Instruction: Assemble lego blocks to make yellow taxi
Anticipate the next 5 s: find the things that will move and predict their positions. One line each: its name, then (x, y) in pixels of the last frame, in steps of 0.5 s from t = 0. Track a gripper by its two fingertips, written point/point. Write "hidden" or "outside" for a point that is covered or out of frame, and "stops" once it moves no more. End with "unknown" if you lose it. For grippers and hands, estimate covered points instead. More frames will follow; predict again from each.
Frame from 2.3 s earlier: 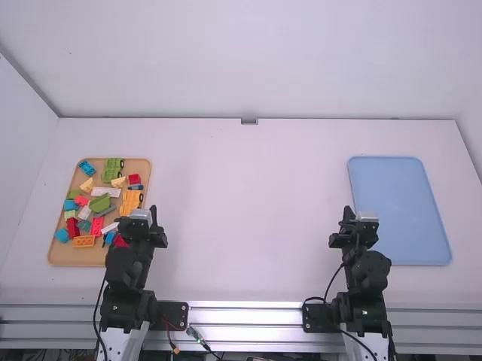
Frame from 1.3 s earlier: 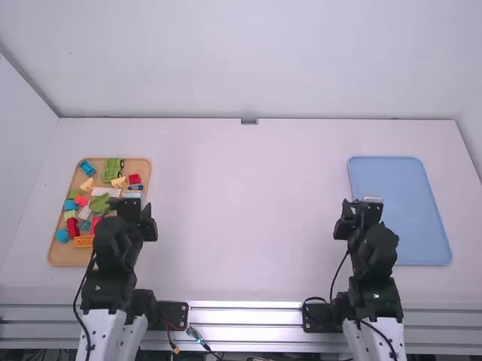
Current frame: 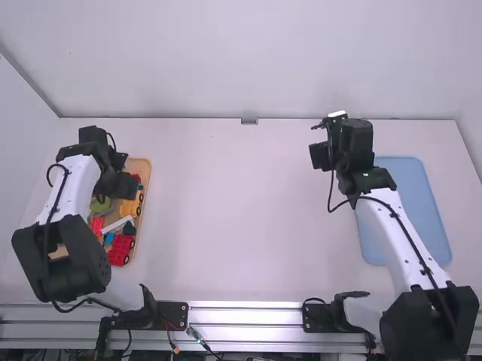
yellow lego car base with wheels: (131, 203) (131, 203) (131, 203) (131, 202) (129, 196) (149, 195) (204, 209) (247, 221) (242, 219) (236, 218) (235, 217)
robot's left gripper: (102, 193)/(133, 197) (102, 204)/(132, 206) (112, 210)/(138, 211) (120, 213)/(141, 214) (124, 211)/(137, 212) (135, 193)/(148, 197) (228, 199)/(230, 214) (235, 212)/(234, 228) (227, 207)/(227, 235) (170, 163)/(192, 182) (89, 178)/(121, 176)
robot's right gripper: (316, 145)/(349, 135) (312, 140)/(346, 130) (302, 140)/(335, 128) (299, 139)/(332, 126) (299, 140)/(332, 126) (299, 140)/(332, 126) (296, 146)/(328, 131) (303, 151)/(335, 137) (303, 152)/(336, 138) (299, 154)/(332, 138) (298, 149)/(331, 133)

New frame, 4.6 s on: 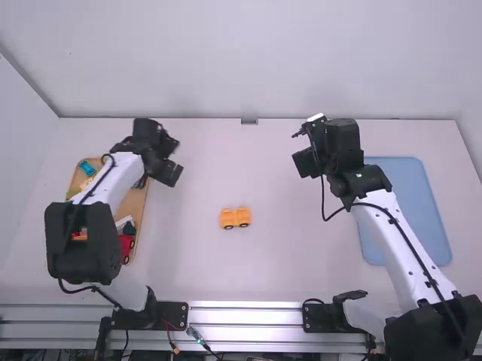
pale yellow sloped brick: (87, 185) (87, 185) (87, 185) (87, 185) (87, 185) (87, 185) hidden hidden hidden hidden (108, 147)
white flat lego plate: hidden hidden (106, 192) (106, 192) (106, 192) (107, 192) (111, 192) (111, 192) (111, 192) (113, 192) (116, 193)
robot's left gripper: (148, 163)/(175, 176) (73, 178)/(105, 176) (71, 173)/(90, 185) (74, 175)/(87, 186) (79, 182)/(91, 192) (78, 180)/(88, 189) (84, 184)/(93, 191) (84, 186)/(90, 191) (87, 186)/(91, 189) (95, 188)/(98, 191) (98, 154)/(102, 158)
robot's right gripper: (299, 154)/(332, 138) (298, 149)/(331, 133) (298, 147)/(331, 131) (295, 144)/(329, 131) (287, 145)/(320, 131) (286, 145)/(320, 131) (286, 145)/(319, 130) (286, 145)/(319, 130) (286, 145)/(319, 130) (286, 145)/(319, 130) (273, 143)/(304, 127)

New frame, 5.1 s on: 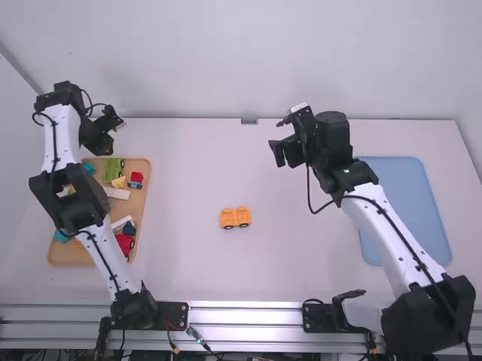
pale yellow sloped brick: (108, 147) (133, 128) (193, 170) hidden hidden hidden (241, 151) (242, 148) (244, 148) (264, 162) (270, 187)
robot's left gripper: (107, 148)/(112, 152) (130, 132)/(134, 137) (194, 152)/(197, 159) (210, 157)/(212, 163) (231, 160)/(233, 166) (238, 157)/(241, 163) (238, 153)/(243, 157) (236, 148)/(241, 151) (234, 145)/(243, 151) (226, 134)/(251, 151) (209, 131)/(237, 144)
robot's right gripper: (270, 141)/(300, 126) (256, 141)/(282, 127) (254, 149)/(276, 140) (246, 161)/(255, 155) (240, 164)/(248, 157) (240, 158)/(248, 151) (235, 149)/(241, 144) (233, 144)/(238, 140) (234, 143)/(238, 140) (259, 157)/(264, 157) (268, 190)/(276, 189)

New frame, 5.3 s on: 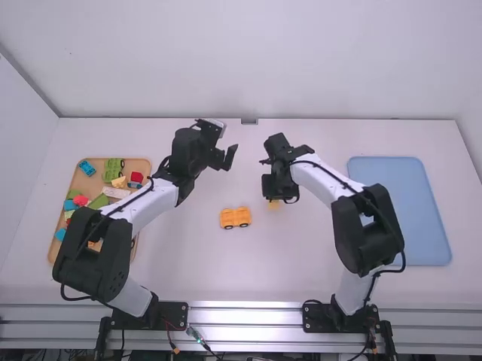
robot's left gripper: (209, 133)/(236, 145) (206, 133)/(234, 146) (206, 133)/(234, 146) (206, 133)/(234, 146) (206, 133)/(234, 146) (206, 133)/(234, 146) (224, 160)/(240, 183) (241, 184)/(240, 215) (240, 195)/(240, 226) (237, 198)/(240, 227) (237, 198)/(240, 227)
robot's right gripper: (268, 196)/(276, 196) (275, 201)/(281, 207) (276, 206)/(278, 214) (272, 203)/(275, 218) (272, 188)/(279, 215) (270, 141)/(281, 159) (269, 164)/(280, 145) (274, 184)/(276, 156) (274, 206)/(273, 177) (269, 218)/(270, 191) (265, 217)/(264, 199)

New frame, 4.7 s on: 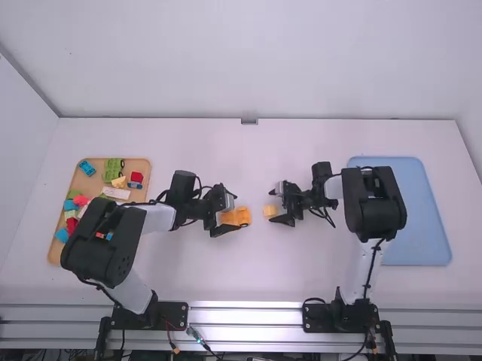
pale yellow sloped brick: (270, 211) (270, 210) (270, 209) (264, 210) (258, 211) (253, 212) (247, 213) (243, 214) (245, 213) stops
robot's left gripper: (237, 198)/(240, 227) (237, 199)/(240, 228) (237, 199)/(240, 228) (234, 201)/(238, 229) (235, 208)/(238, 234) (237, 213)/(238, 228) stops
robot's right gripper: (269, 219)/(269, 194) (265, 217)/(264, 202) (269, 215)/(269, 202) (268, 212)/(268, 205) (261, 213)/(261, 206) (247, 218)/(246, 210) (243, 220)/(242, 213) (240, 219)/(240, 211) (242, 218)/(242, 210) (247, 218)/(247, 210) (247, 218)/(247, 211)

